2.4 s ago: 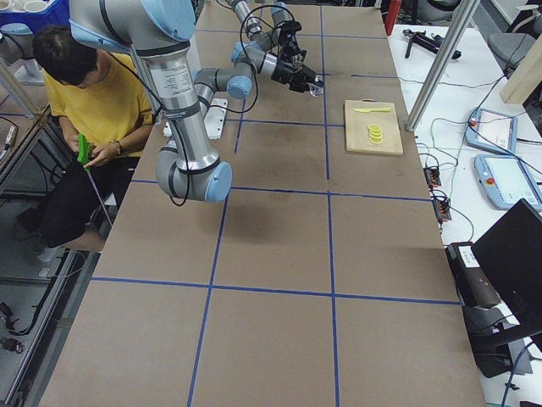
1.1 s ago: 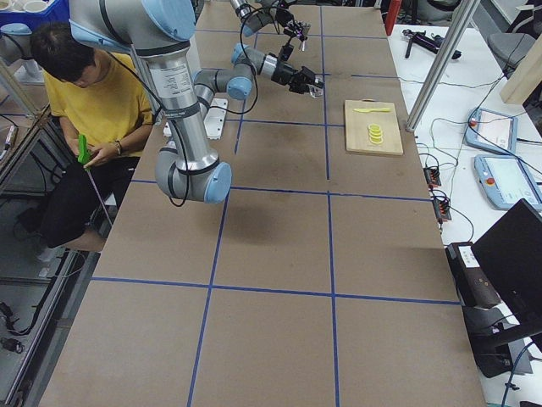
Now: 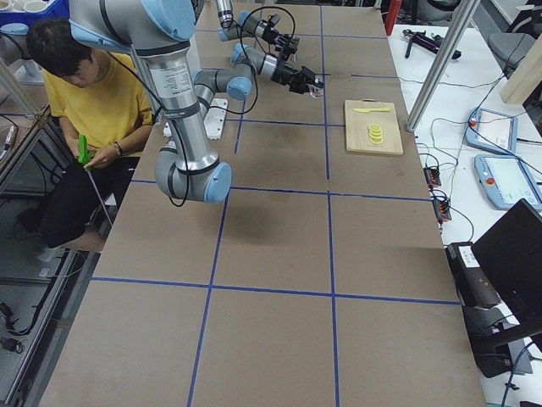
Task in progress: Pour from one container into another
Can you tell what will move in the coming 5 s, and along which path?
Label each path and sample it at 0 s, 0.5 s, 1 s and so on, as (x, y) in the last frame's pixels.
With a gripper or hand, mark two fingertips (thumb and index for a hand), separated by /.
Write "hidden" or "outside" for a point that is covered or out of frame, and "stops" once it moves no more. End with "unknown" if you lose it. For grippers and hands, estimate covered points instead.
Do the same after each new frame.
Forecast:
metal jigger: (294, 50) (291, 53) (289, 57) stops
robot's left gripper: (294, 52)/(292, 54) (291, 57)/(290, 59) (289, 59)/(288, 61) (288, 59)/(287, 61) (288, 61)/(287, 63) (287, 62)/(286, 64) (287, 62)/(286, 64) (287, 60)/(285, 64) (288, 51)/(284, 58) (289, 45)/(285, 51) (291, 39)/(284, 45)

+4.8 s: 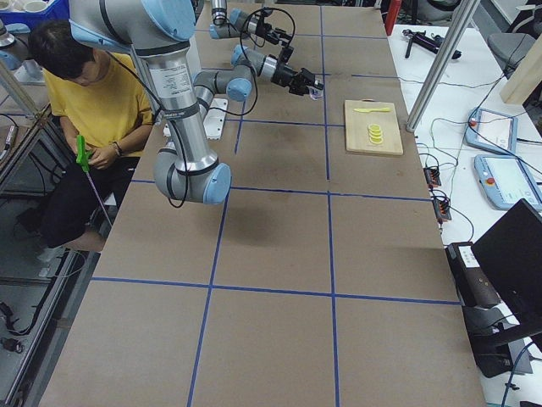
clear glass cup: (316, 92) (316, 92) (316, 92) (316, 92) (316, 92) (316, 92) (316, 90) (316, 88) (314, 92) (309, 104) (304, 117)
robot's left gripper: (289, 41)/(284, 46) (298, 36)/(290, 43) (314, 25)/(304, 34) (326, 12)/(317, 22) outside/(333, 8) outside/(327, 3) outside/(313, 2) outside/(299, 1) outside stops
robot's right gripper: (317, 95)/(322, 89) (317, 95)/(322, 89) (317, 94)/(322, 89) (317, 94)/(322, 89) (317, 95)/(322, 89) (317, 95)/(322, 89) (317, 94)/(322, 88) (317, 91)/(322, 86) (318, 92)/(324, 88) (314, 102)/(319, 102) (307, 118)/(310, 122)

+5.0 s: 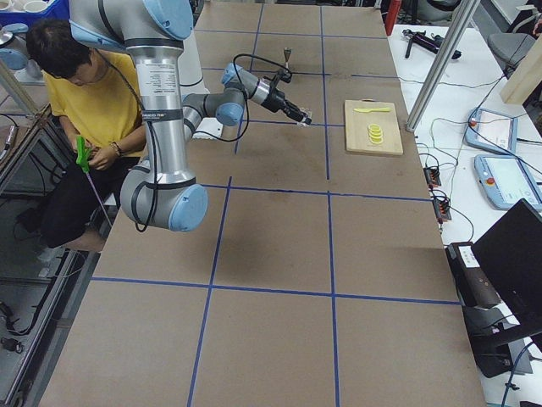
clear glass cup: (304, 118) (299, 138) (293, 159) (288, 173) (284, 180) (279, 186) (278, 188) stops
robot's right gripper: (307, 119)/(310, 123) (305, 143)/(307, 150) (302, 160)/(303, 169) (296, 171)/(296, 179) (291, 177)/(291, 185) (286, 184)/(287, 193) (284, 186)/(284, 195) (283, 186)/(283, 195) (281, 182)/(281, 196) stops

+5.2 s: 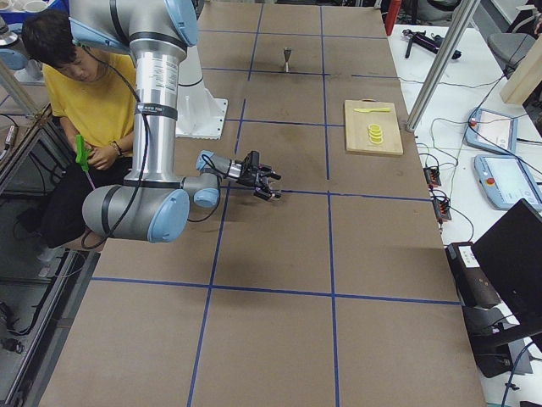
hand on the right: (91, 155)/(88, 161) (84, 118)/(80, 122) (80, 93)/(75, 97) (82, 95)/(77, 99) (84, 97)/(79, 101) (81, 94)/(75, 96) (75, 90)/(70, 89) (77, 95)/(71, 92) (80, 106)/(73, 103) (86, 138)/(82, 143) (90, 155)/(87, 164)
robot's right gripper: (280, 179)/(280, 196) (282, 173)/(282, 189) (294, 170)/(296, 186) (306, 188)/(310, 206) (305, 217)/(315, 239) (288, 239)/(290, 268) (269, 255)/(265, 285) (265, 258)/(261, 288) (261, 264)/(255, 294) (261, 263)/(256, 293) (262, 261)/(259, 291)

